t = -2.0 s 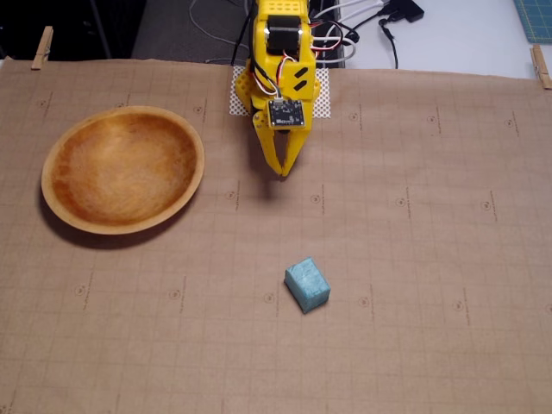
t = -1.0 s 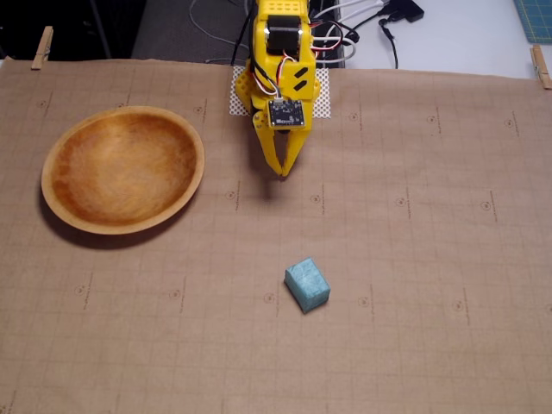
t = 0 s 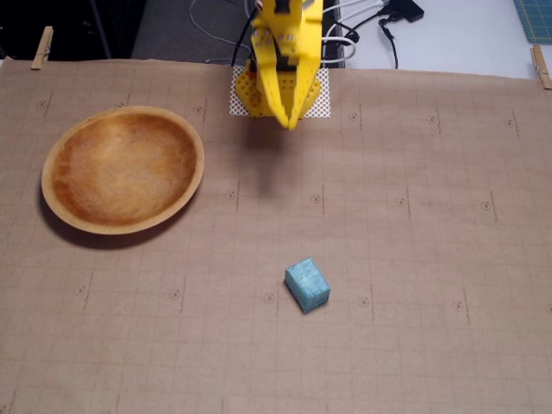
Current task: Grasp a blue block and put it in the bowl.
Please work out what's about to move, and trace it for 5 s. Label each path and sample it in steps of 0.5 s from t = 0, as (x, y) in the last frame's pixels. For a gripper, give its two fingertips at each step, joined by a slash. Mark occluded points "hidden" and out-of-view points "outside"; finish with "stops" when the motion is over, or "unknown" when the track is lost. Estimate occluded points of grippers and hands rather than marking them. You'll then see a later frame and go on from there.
gripper: (289, 129)/(289, 129) (294, 143)/(294, 143) (287, 177)/(228, 174) (317, 183)/(206, 190) (329, 242)/(224, 255) (321, 248)/(223, 261) (319, 241)/(225, 254) (323, 254)/(230, 267) (333, 278)/(239, 293) (334, 280)/(239, 295) (332, 277)/(238, 290)

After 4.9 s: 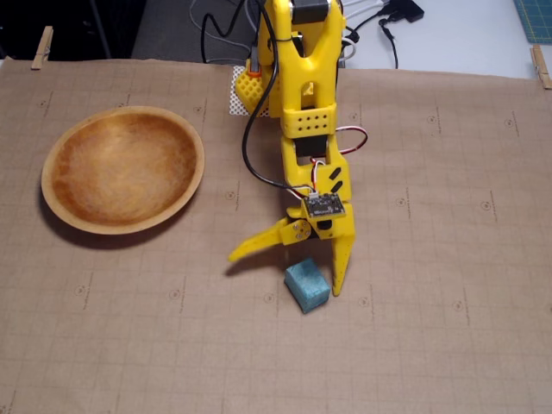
blue block: (307, 285) (307, 285) (307, 285) (313, 287) (321, 292) (323, 283) (320, 244) (280, 200) (196, 184) (154, 176) (134, 171)
gripper: (332, 277)/(238, 290) (332, 278)/(238, 291) (333, 285)/(246, 296) (334, 299)/(292, 305) (334, 300)/(314, 303) (334, 298)/(315, 300) (342, 259)/(321, 262) (290, 213)/(268, 212) (196, 198)/(177, 191) (153, 192)/(139, 181) (131, 187)/(119, 175)

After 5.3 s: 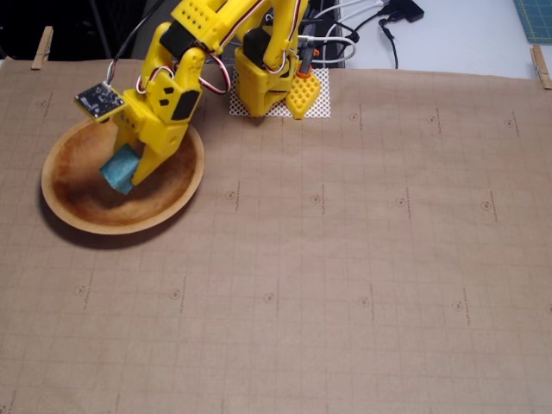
blue block: (122, 169) (118, 182) (123, 181) stops
gripper: (131, 185)/(119, 174) (125, 201)/(114, 190) (126, 198)/(89, 159) (127, 197)/(82, 156) (158, 153)/(99, 115) (254, 131)/(196, 120) (288, 114)/(288, 114) (283, 157)/(283, 157) (282, 175)/(282, 175) stops

